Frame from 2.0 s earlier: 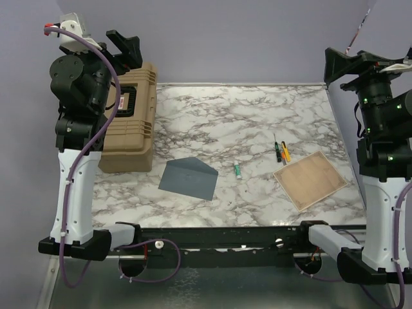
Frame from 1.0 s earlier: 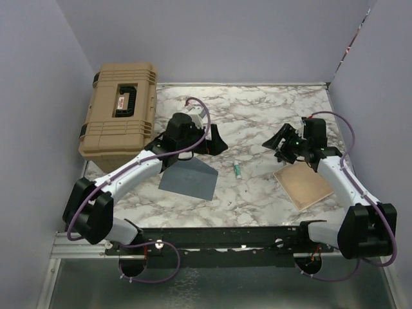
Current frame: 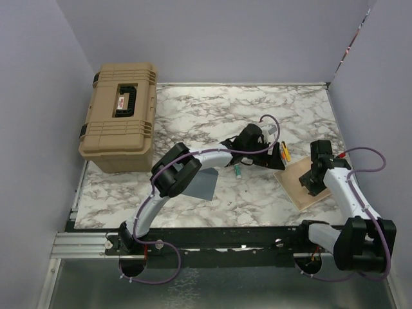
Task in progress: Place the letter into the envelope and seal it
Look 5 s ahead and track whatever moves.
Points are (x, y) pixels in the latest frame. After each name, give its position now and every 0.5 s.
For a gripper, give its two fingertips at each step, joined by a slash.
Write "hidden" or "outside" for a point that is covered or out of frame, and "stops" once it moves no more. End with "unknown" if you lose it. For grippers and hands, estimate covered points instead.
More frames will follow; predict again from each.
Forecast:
tan and cream paper letter: (310, 180) (310, 180) (310, 180) (310, 179) (310, 179) (307, 177) (301, 175) (281, 162) (249, 159) (238, 158) (235, 159)
robot's left gripper: (271, 164)/(284, 167) (278, 162)/(291, 165) (281, 166)/(292, 167) (282, 171)/(289, 172) (277, 172)/(290, 171) (278, 176)/(284, 175) (277, 177)/(277, 177) (262, 154)/(262, 154) (235, 153)/(235, 153) (232, 151)/(232, 151) (234, 148)/(234, 148)
robot's right gripper: (305, 186)/(311, 193) (300, 194)/(304, 200) (297, 195)/(301, 202) (295, 196)/(299, 202) (295, 196)/(299, 202) (292, 195)/(296, 201) (294, 181)/(299, 190) (293, 145)/(304, 157) (274, 125)/(285, 130) (264, 138)/(271, 141) (259, 147)/(262, 148)

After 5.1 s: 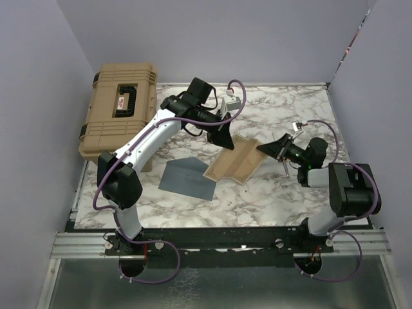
tan and cream paper letter: (234, 159) (249, 136) (248, 128) (248, 124) (246, 123) (241, 121) (241, 121) (237, 126) (237, 123) (235, 124) (235, 136)
robot's left gripper: (234, 147)/(234, 147) (236, 131)/(236, 131) (243, 117)/(245, 118) (242, 113)/(250, 119) (236, 107)/(249, 109) (233, 113)/(244, 108) (227, 113)/(232, 112) (229, 118)/(229, 118) (236, 108)/(236, 108) (233, 110)/(233, 110) (230, 121)/(230, 121)
robot's right gripper: (258, 147)/(259, 147) (268, 124)/(268, 124) (267, 117)/(267, 117) (265, 111)/(265, 111) (263, 111)/(263, 111) (257, 107)/(257, 107) (255, 109)/(255, 109) (249, 114)/(249, 114) (233, 128)/(240, 122) (241, 117)/(253, 106) (238, 137)/(241, 129)

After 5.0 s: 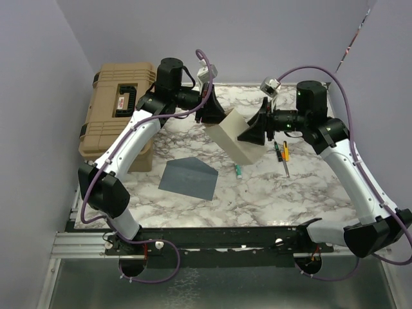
tan and cream paper letter: (235, 136) (233, 136) (246, 121) (239, 107) (233, 104) (231, 104) (229, 103) (229, 105) (229, 107) (229, 108) (235, 119)
robot's left gripper: (230, 121)/(230, 121) (227, 117)/(227, 123) (187, 88)/(205, 89) (225, 96)/(231, 94) (232, 92)/(234, 90) (231, 91)/(231, 91) (230, 93)/(231, 93) (229, 90)/(230, 90) (226, 85)/(226, 85) (225, 85)/(226, 85) (195, 130)/(209, 124)
robot's right gripper: (238, 137)/(241, 129) (238, 138)/(238, 138) (251, 118)/(251, 118) (239, 101)/(239, 101) (232, 101)/(232, 101) (231, 104)/(233, 105) (234, 109)/(242, 108) (226, 117)/(226, 117) (227, 120)/(227, 119) (226, 109)/(226, 109) (236, 124)/(236, 124)

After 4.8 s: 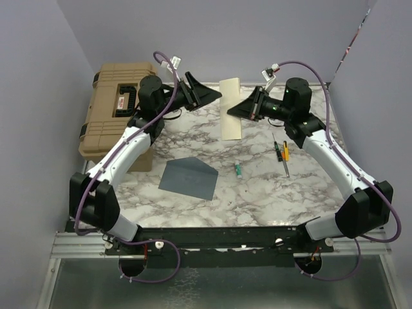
tan and cream paper letter: (230, 109) (241, 135) (243, 139) (243, 145) (238, 151) (228, 154) (225, 157) (225, 161) (224, 162) (221, 165) (220, 165)
blue-grey envelope: (189, 178) (189, 178) (189, 178) (199, 170) (209, 164) (213, 163) (213, 163) (211, 164) stops
robot's left gripper: (214, 98)/(221, 93) (178, 180)/(199, 174) (165, 196)/(187, 190) (176, 174)/(196, 169) (192, 151)/(210, 148) (189, 154)/(208, 150) (187, 165)/(202, 163) (191, 167)/(203, 164) stops
robot's right gripper: (229, 111)/(229, 112) (240, 136)/(240, 136) (241, 141)/(241, 141) (242, 143)/(242, 143) (237, 152)/(237, 152) (226, 154)/(226, 154) (226, 156)/(227, 156) (223, 163)/(223, 163) (222, 164)/(222, 164) (220, 167)/(220, 167) (219, 166)/(219, 167)

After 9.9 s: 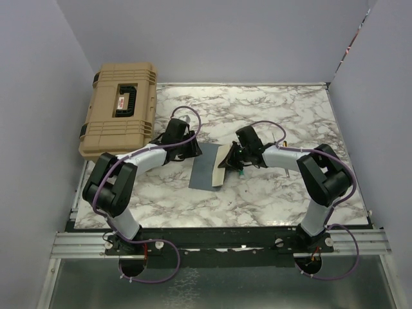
tan and cream paper letter: (220, 165) (219, 169) (218, 169) (217, 168) (217, 167) (216, 166) (214, 165) (213, 165) stops
robot's right gripper: (219, 167)/(219, 167) (220, 169)/(220, 169) (216, 172)/(216, 172) (214, 166)/(219, 170) (220, 167)/(223, 169) (219, 166)/(219, 166) (219, 161)/(225, 164) (221, 151)/(225, 152) (222, 152)/(226, 153) (215, 149)/(219, 151) (212, 147)/(219, 150)

